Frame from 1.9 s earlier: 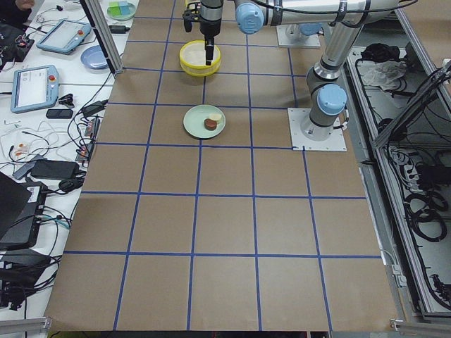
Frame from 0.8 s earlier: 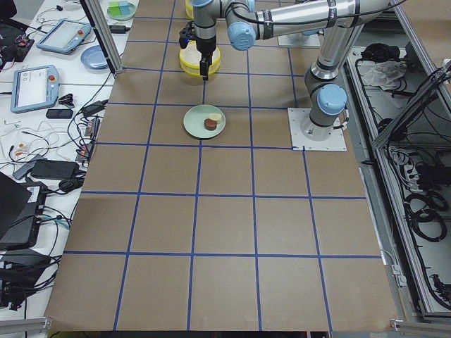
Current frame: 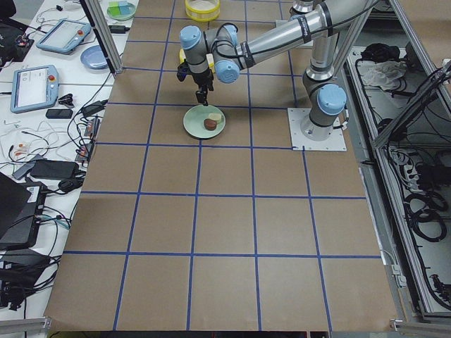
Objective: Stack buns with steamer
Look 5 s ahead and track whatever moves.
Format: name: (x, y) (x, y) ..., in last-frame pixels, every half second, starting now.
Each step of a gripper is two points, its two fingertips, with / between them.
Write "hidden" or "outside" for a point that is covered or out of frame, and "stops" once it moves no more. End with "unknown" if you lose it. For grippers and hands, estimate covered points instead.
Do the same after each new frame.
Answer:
pale cream bun: (215, 116) (215, 117) (215, 115) (212, 111) (209, 106) hidden hidden hidden hidden hidden hidden
left gripper: (205, 106)/(206, 100) (208, 114)/(210, 108) (210, 119)/(212, 113) (208, 113)/(210, 108) (207, 108)/(208, 104) (203, 91)/(204, 86) (198, 71)/(199, 66) (195, 59)/(196, 55) (196, 66)/(197, 61) (194, 61)/(195, 56) (195, 76)/(196, 70)

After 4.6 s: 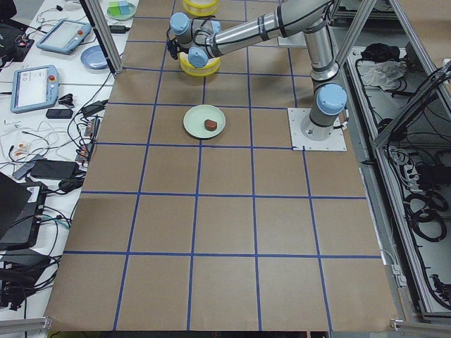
brown bun: (211, 125) (211, 125) (211, 125) (211, 125) (211, 125) (211, 124) (210, 121) (199, 105) (195, 86) (194, 66) (194, 52)
yellow steamer tier: (201, 2) (198, 12) (195, 22) (195, 31) (196, 39) (198, 45) stops
left gripper: (193, 61)/(195, 55) (195, 80)/(196, 74) (197, 99)/(198, 93) (199, 112)/(200, 105) (201, 122)/(203, 116) (203, 130)/(205, 124) (204, 125)/(206, 120) (194, 108)/(196, 103) (193, 90)/(194, 85) (194, 71)/(195, 66) (196, 56)/(197, 51)
right gripper: outside outside (200, 15)/(202, 12) (201, 21)/(203, 18) (203, 28)/(204, 25) (204, 34)/(205, 31) (205, 36)/(206, 32) (204, 36)/(206, 31) outside outside outside

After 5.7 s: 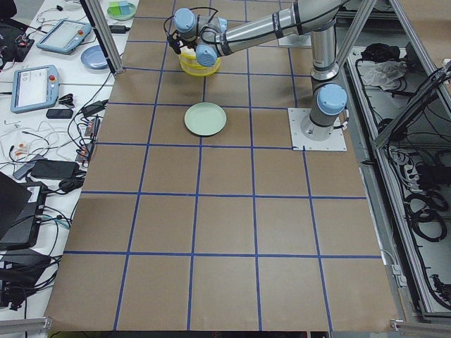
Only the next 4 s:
left gripper: (199, 53)/(201, 48) (200, 53)/(202, 48) (200, 51)/(201, 46) (199, 54)/(199, 48) (198, 58)/(198, 51) (199, 62)/(199, 55) (204, 62)/(204, 55) (209, 60)/(209, 53) (213, 58)/(213, 51)

